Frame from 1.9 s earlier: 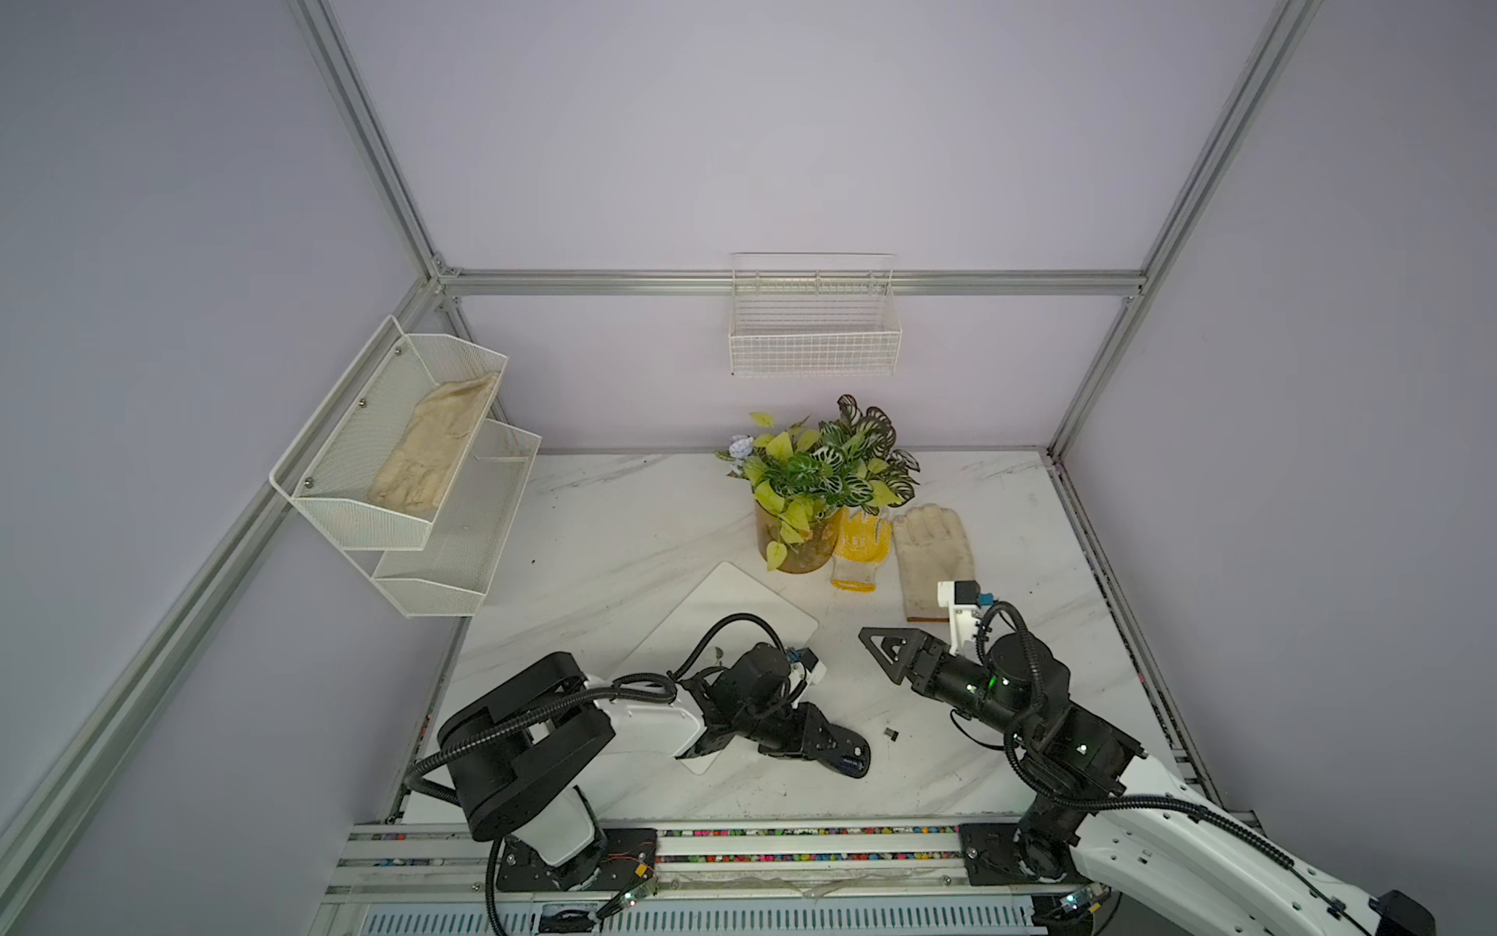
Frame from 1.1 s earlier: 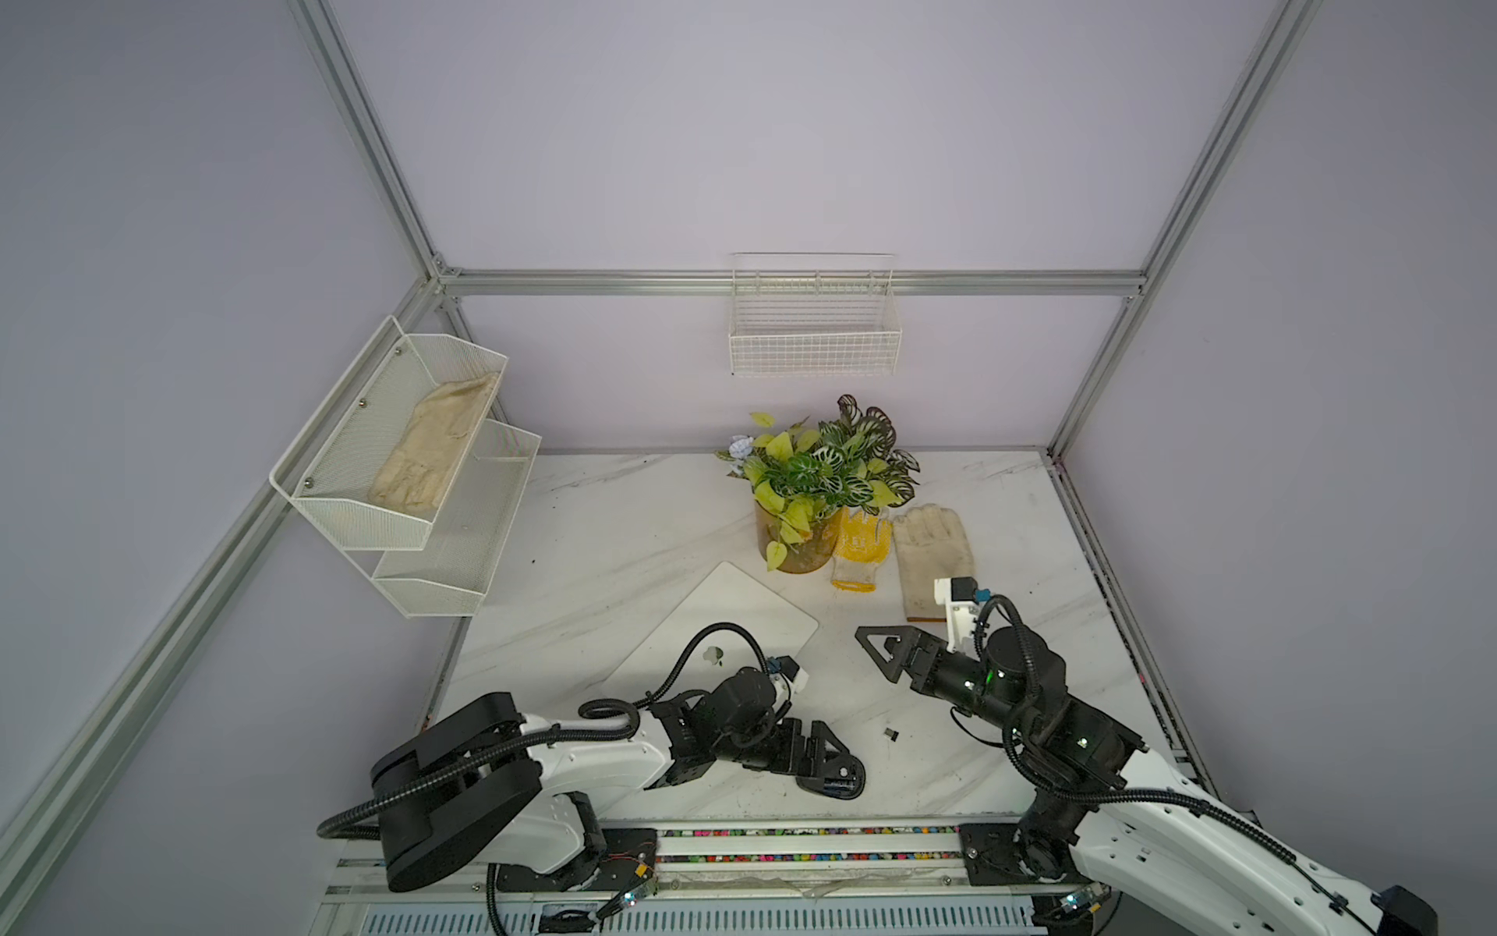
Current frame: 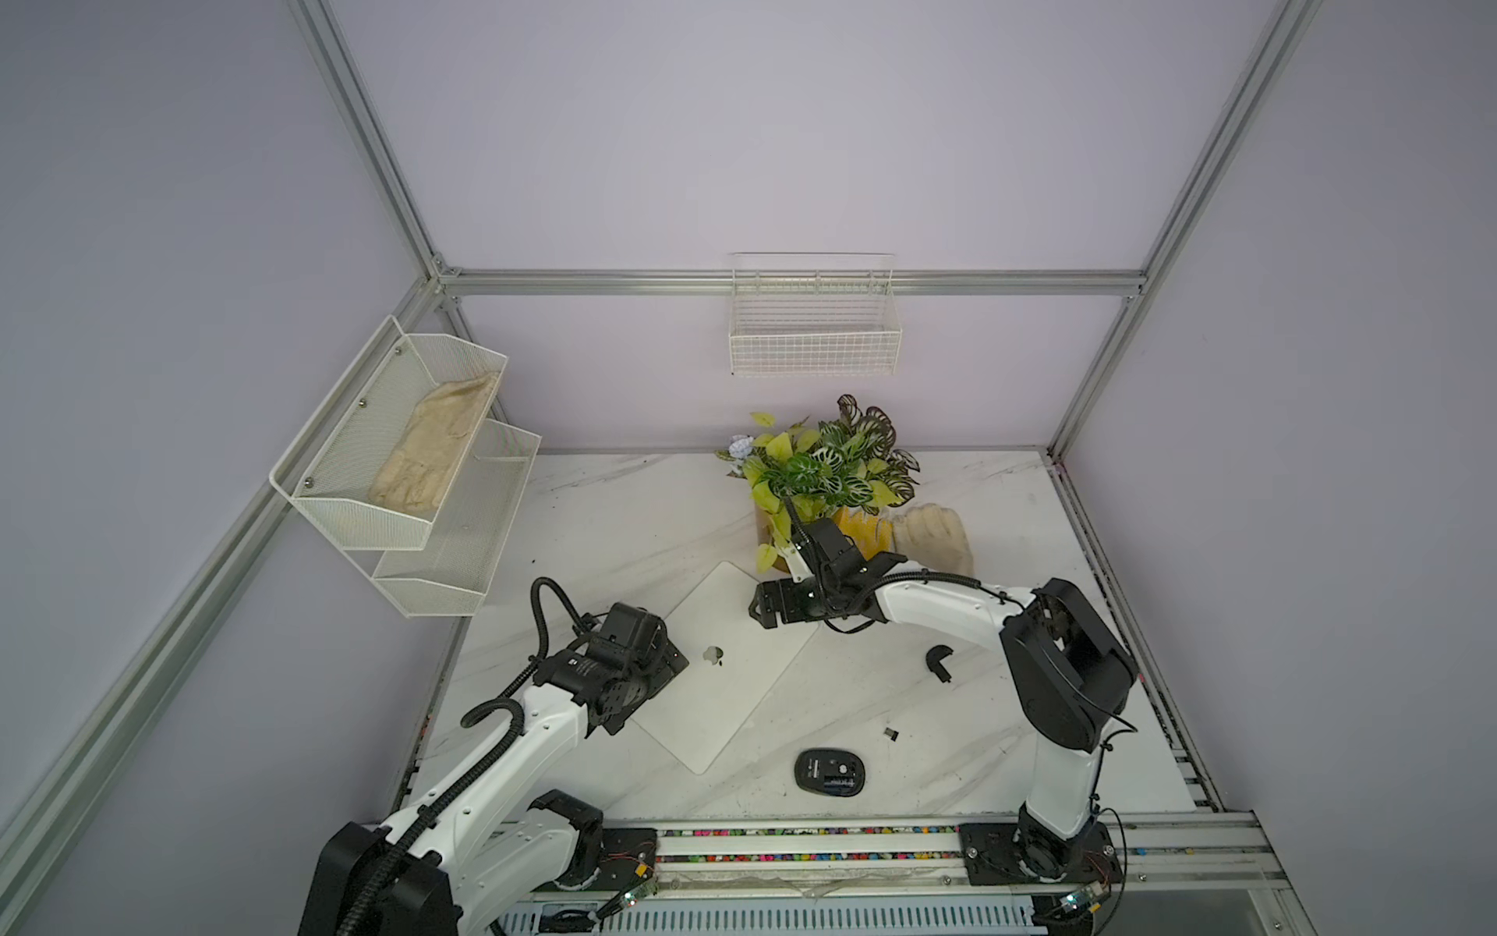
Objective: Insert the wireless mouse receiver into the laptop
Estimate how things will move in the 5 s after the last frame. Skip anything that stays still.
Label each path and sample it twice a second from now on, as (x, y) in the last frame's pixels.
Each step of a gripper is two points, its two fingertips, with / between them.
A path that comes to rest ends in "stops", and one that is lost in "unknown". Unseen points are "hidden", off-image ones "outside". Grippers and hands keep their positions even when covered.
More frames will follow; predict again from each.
closed silver laptop: (713, 660) (713, 660) (713, 660) (709, 669) (702, 687) (673, 710) (671, 711) (671, 711) (671, 710) (670, 704) (651, 689)
robot's left gripper: (626, 703)/(674, 659) (628, 723)/(672, 675) (627, 721)/(670, 672) (618, 712)/(663, 666) (603, 683)/(652, 645) (630, 644)/(679, 611) (587, 687)/(638, 641) (620, 739)/(660, 703) (672, 782)/(710, 773) (642, 809)/(681, 794) (641, 777)/(679, 764)
robot's right gripper: (750, 612)/(796, 605) (749, 616)/(794, 606) (753, 622)/(798, 611) (760, 646)/(800, 634) (765, 701)/(802, 685) (738, 744)/(777, 722) (729, 674)/(774, 653) (750, 620)/(796, 608) (755, 603)/(801, 593) stops

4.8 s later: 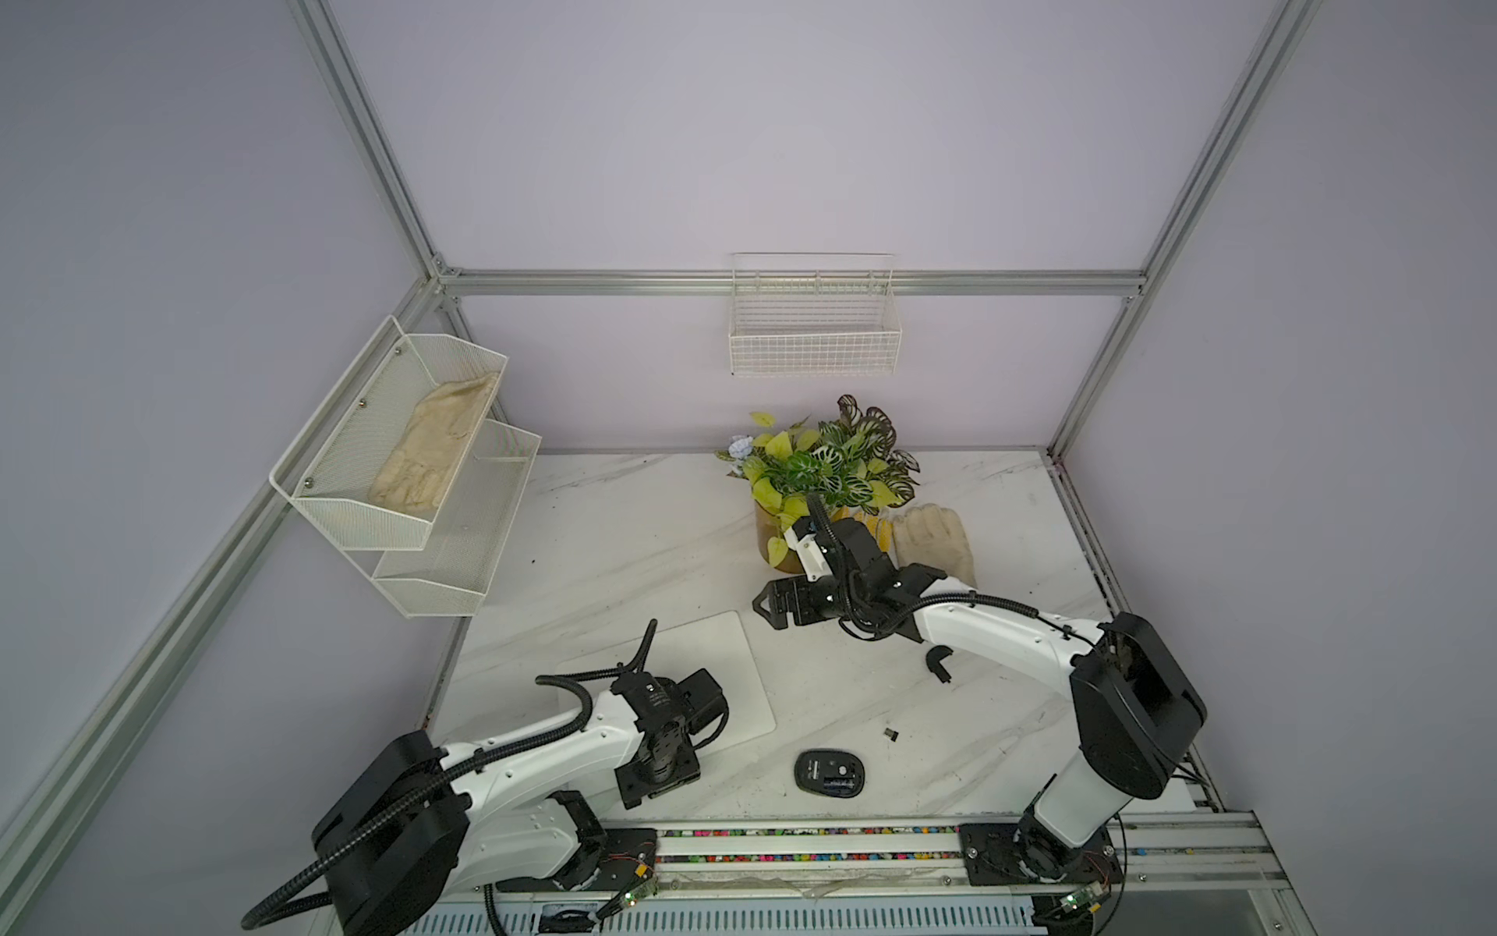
closed silver laptop: (660, 695) (639, 681) stops
robot's left gripper: (638, 796)/(676, 779) (633, 749)/(690, 732) (577, 690)/(630, 647) (536, 710)/(569, 651) (531, 718)/(557, 657) (527, 730)/(552, 671) (529, 727)/(550, 669) (531, 713)/(555, 657) (561, 681)/(595, 634) (612, 636)/(648, 593) (538, 703)/(571, 646)
robot's right gripper: (754, 605)/(799, 596) (755, 606)/(800, 597) (754, 608)/(799, 598) (743, 611)/(784, 602) (721, 655)/(759, 638) (702, 643)/(741, 625) (685, 650)/(722, 627) (701, 679)/(733, 655) (711, 697)/(743, 674) (713, 711)/(746, 685) (708, 710)/(741, 683)

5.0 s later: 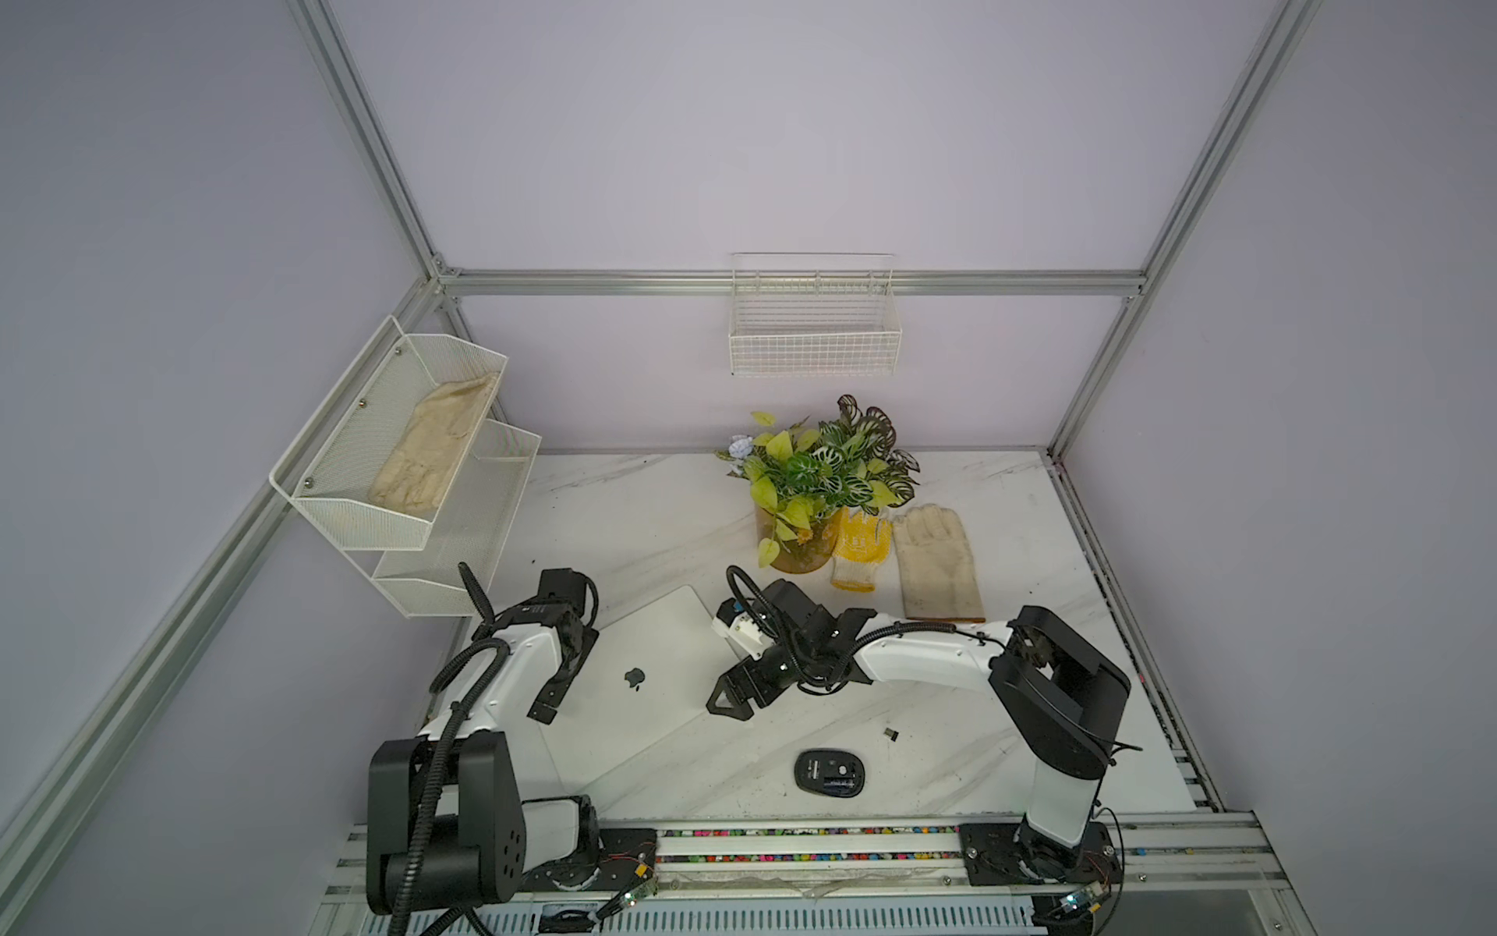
closed silver laptop: (634, 681) (634, 681) (638, 681) (663, 690) (675, 701) stops
robot's left gripper: (536, 709)/(569, 652) (537, 716)/(563, 658) (535, 706)/(567, 652) (563, 676)/(598, 628) (628, 623)/(662, 579) (606, 642)/(657, 605) (647, 710)/(659, 704) (630, 774)/(640, 769) (617, 801)/(623, 797) stops
robot's right gripper: (708, 710)/(740, 684) (707, 712)/(739, 686) (705, 714)/(736, 689) (725, 693)/(761, 668) (751, 681)/(790, 662) (750, 655)/(789, 637) (760, 612)/(799, 601) (762, 609)/(802, 600) (768, 597)/(807, 590) (767, 592)/(805, 585) (770, 582)/(807, 574)

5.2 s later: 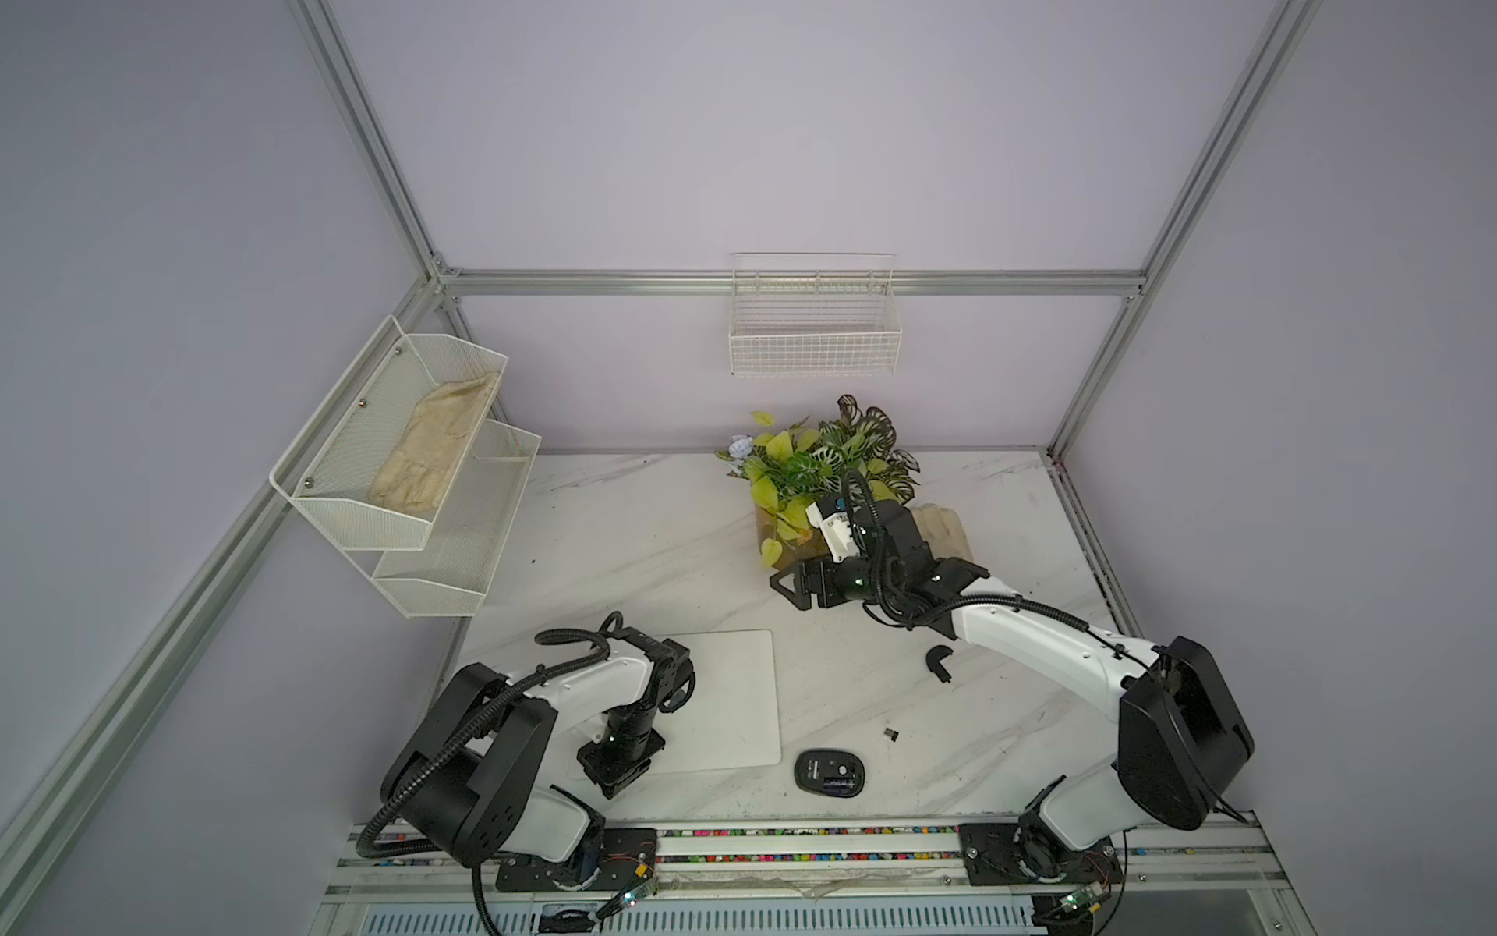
closed silver laptop: (676, 700) (674, 665) (653, 608) (653, 608) (653, 608) (653, 608) (653, 608) (652, 608) (650, 606) (650, 616) (645, 667)
robot's left gripper: (608, 795)/(615, 790) (612, 754)/(618, 749) (615, 675)/(630, 663) (567, 639)/(624, 601) (566, 624)/(626, 592) (578, 620)/(637, 591) (621, 563)/(671, 539) (641, 535)/(689, 518) (638, 542)/(683, 525) (652, 563)/(698, 551) (683, 608)/(733, 602)
robot's right gripper: (771, 581)/(808, 572) (774, 582)/(810, 572) (772, 587)/(808, 577) (714, 617)/(753, 598) (668, 579)/(689, 570) (678, 570)/(703, 561) (724, 585)/(754, 573) (728, 618)/(758, 603) (726, 623)/(757, 607) (730, 602)/(765, 586) (757, 585)/(797, 571)

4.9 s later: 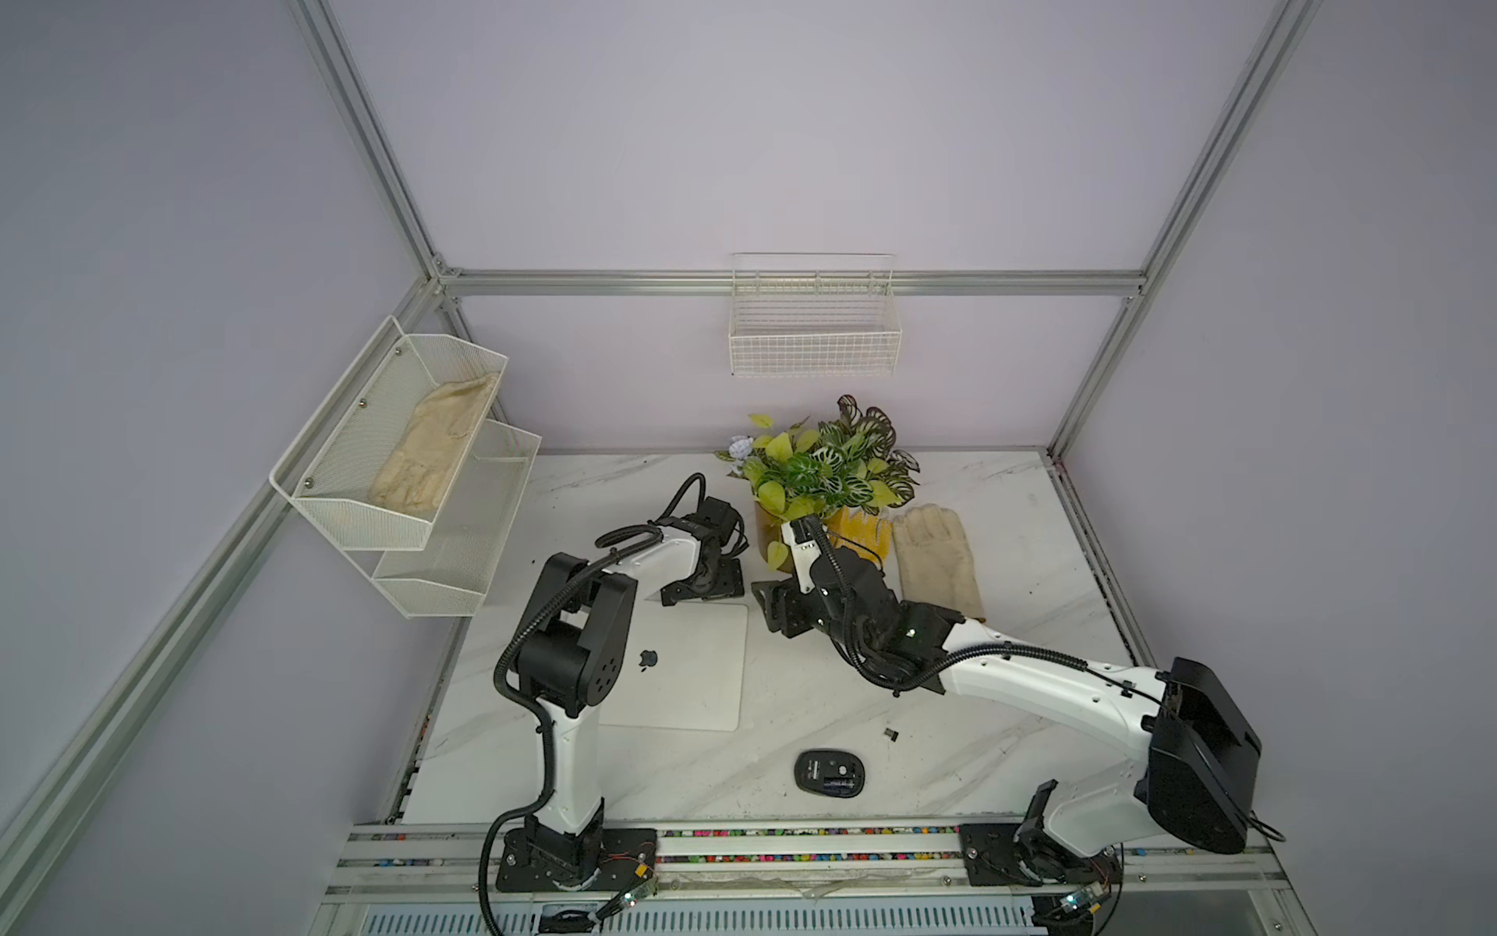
closed silver laptop: (648, 662) (622, 700) (622, 700) (622, 700) (622, 700) (629, 691) (637, 680) (646, 669) (669, 655) (692, 636) (702, 629)
robot's left gripper: (680, 602)/(730, 596) (674, 638)/(730, 628) (579, 656)/(629, 614) (542, 731)/(575, 669) (553, 756)/(579, 692) (568, 755)/(592, 692) (575, 751)/(600, 689) (596, 718)/(628, 663) (618, 699)/(653, 649) (641, 686)/(676, 637) (648, 650)/(694, 609)
robot's right gripper: (752, 587)/(791, 573) (783, 584)/(826, 575) (768, 607)/(816, 593) (757, 618)/(805, 600) (753, 615)/(801, 596) (700, 663)/(738, 645) (687, 678)/(722, 660) (704, 671)/(740, 653) (724, 669)/(765, 651) (748, 663)/(793, 646) (846, 695)/(894, 698)

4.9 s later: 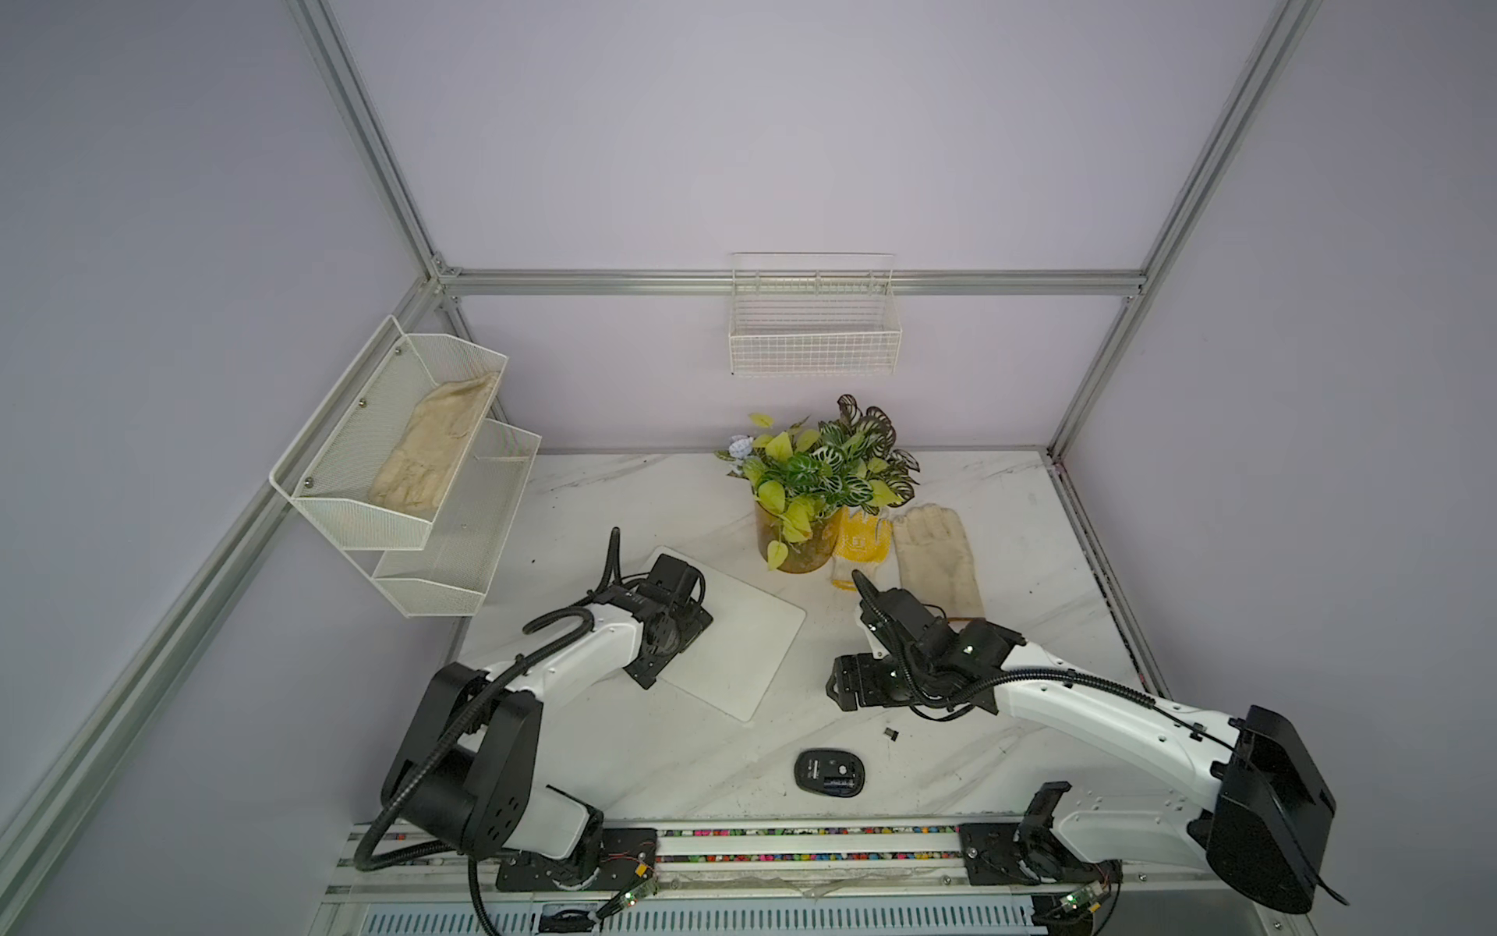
robot's left gripper: (652, 667)/(694, 623) (623, 626)/(673, 588) (629, 632)/(678, 597) (635, 640)/(684, 606) stops
robot's right gripper: (828, 689)/(877, 687) (864, 709)/(903, 712) (865, 730)/(902, 727) (854, 745)/(888, 738) (862, 744)/(892, 740) (874, 746)/(889, 744) (874, 736)/(885, 734) (825, 671)/(834, 665) (811, 643)/(819, 637) (802, 641)/(810, 634) (797, 647)/(804, 639)

